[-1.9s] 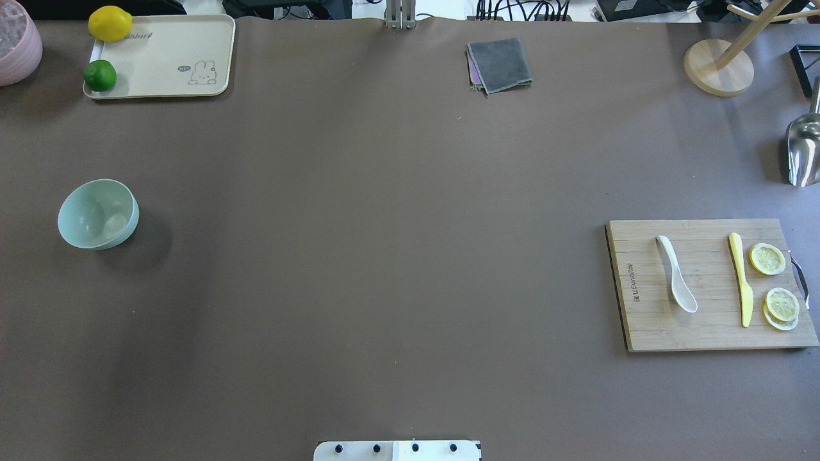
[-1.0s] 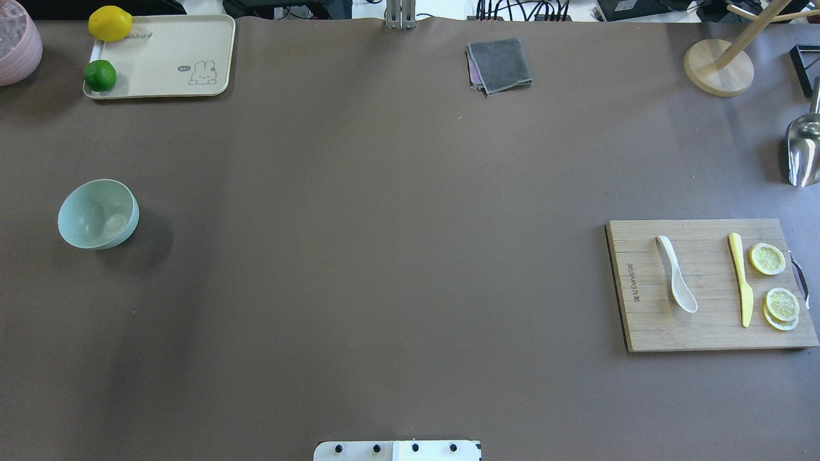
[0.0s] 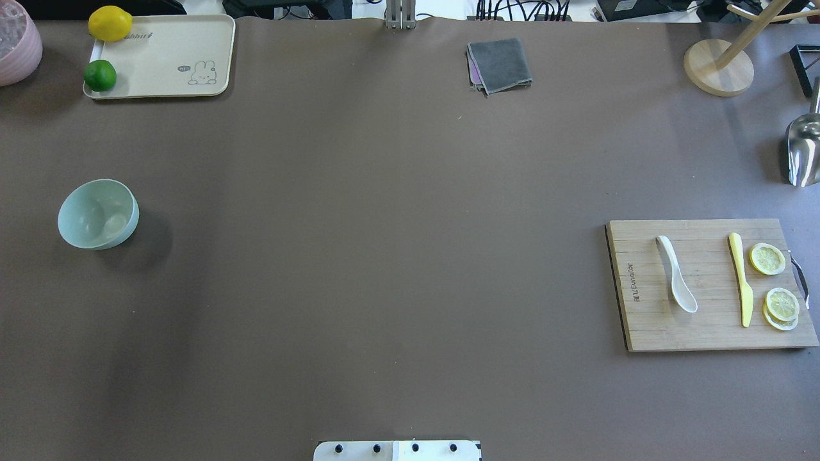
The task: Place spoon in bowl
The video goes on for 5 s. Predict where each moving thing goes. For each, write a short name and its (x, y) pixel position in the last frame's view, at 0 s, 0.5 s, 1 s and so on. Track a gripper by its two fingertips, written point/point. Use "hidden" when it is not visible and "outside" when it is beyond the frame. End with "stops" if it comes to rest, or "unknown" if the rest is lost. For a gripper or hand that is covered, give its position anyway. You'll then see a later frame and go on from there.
light green bowl: (99, 214) (99, 214) (99, 214) (99, 214) (99, 214) (99, 214) (99, 214) (99, 214) (99, 214) (99, 214) (147, 204)
robot's left gripper: outside outside outside outside outside outside/(12, 184) (7, 185)/(51, 194) (29, 192)/(68, 202) (43, 200)/(73, 208) (58, 208)/(72, 211) (65, 209)/(69, 210)

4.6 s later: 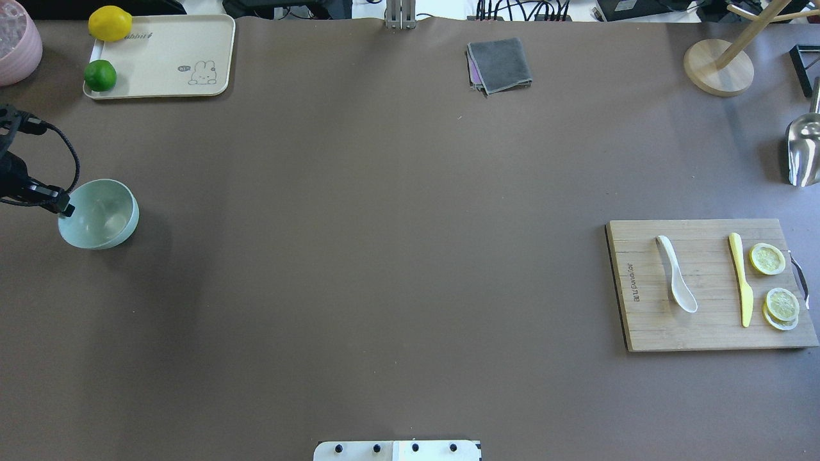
light green bowl: (99, 214) (155, 202) (211, 190) (268, 179) (352, 210) (398, 227) (415, 235) stops
white ceramic spoon: (678, 278) (678, 278) (678, 278) (678, 278) (678, 278) (678, 278) (678, 278) (678, 278) (678, 278) (678, 278) (662, 268)
robot's left gripper: (58, 208)/(73, 212) (67, 209)/(69, 209) (106, 184)/(108, 184) (226, 184)/(228, 184) (318, 215)/(319, 215) (361, 232)/(362, 232) (378, 238)/(380, 238) (380, 243)/(382, 242) (379, 243)/(384, 242) (368, 241)/(394, 239) (349, 219)/(377, 216)
robot's right gripper: outside outside (803, 201)/outside (723, 212)/(765, 206) (671, 251)/(714, 244) (666, 260)/(707, 252) (663, 259)/(699, 252) (660, 257)/(693, 251) (658, 263)/(688, 257) (661, 265)/(680, 261) (661, 261)/(668, 259)

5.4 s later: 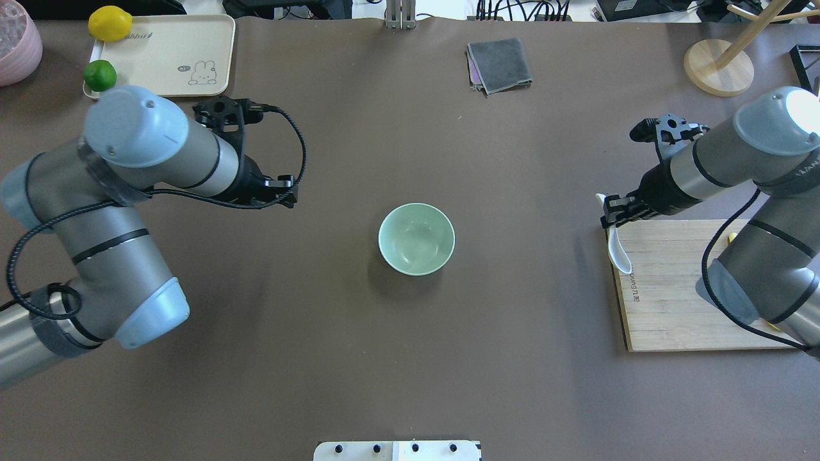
white ceramic spoon: (615, 239) (490, 214) (434, 214) (417, 233) stops
robot's left gripper: (257, 201)/(286, 201) (145, 172)/(175, 177) (119, 163)/(149, 169) (116, 161)/(146, 166) (82, 158)/(112, 164) outside outside outside outside outside outside
robot's right gripper: (600, 223)/(607, 222) (482, 190)/(490, 191) (428, 184)/(437, 187) (417, 179)/(451, 191) (468, 160)/(516, 173) (625, 145)/(671, 146) (801, 147)/outside outside outside outside outside

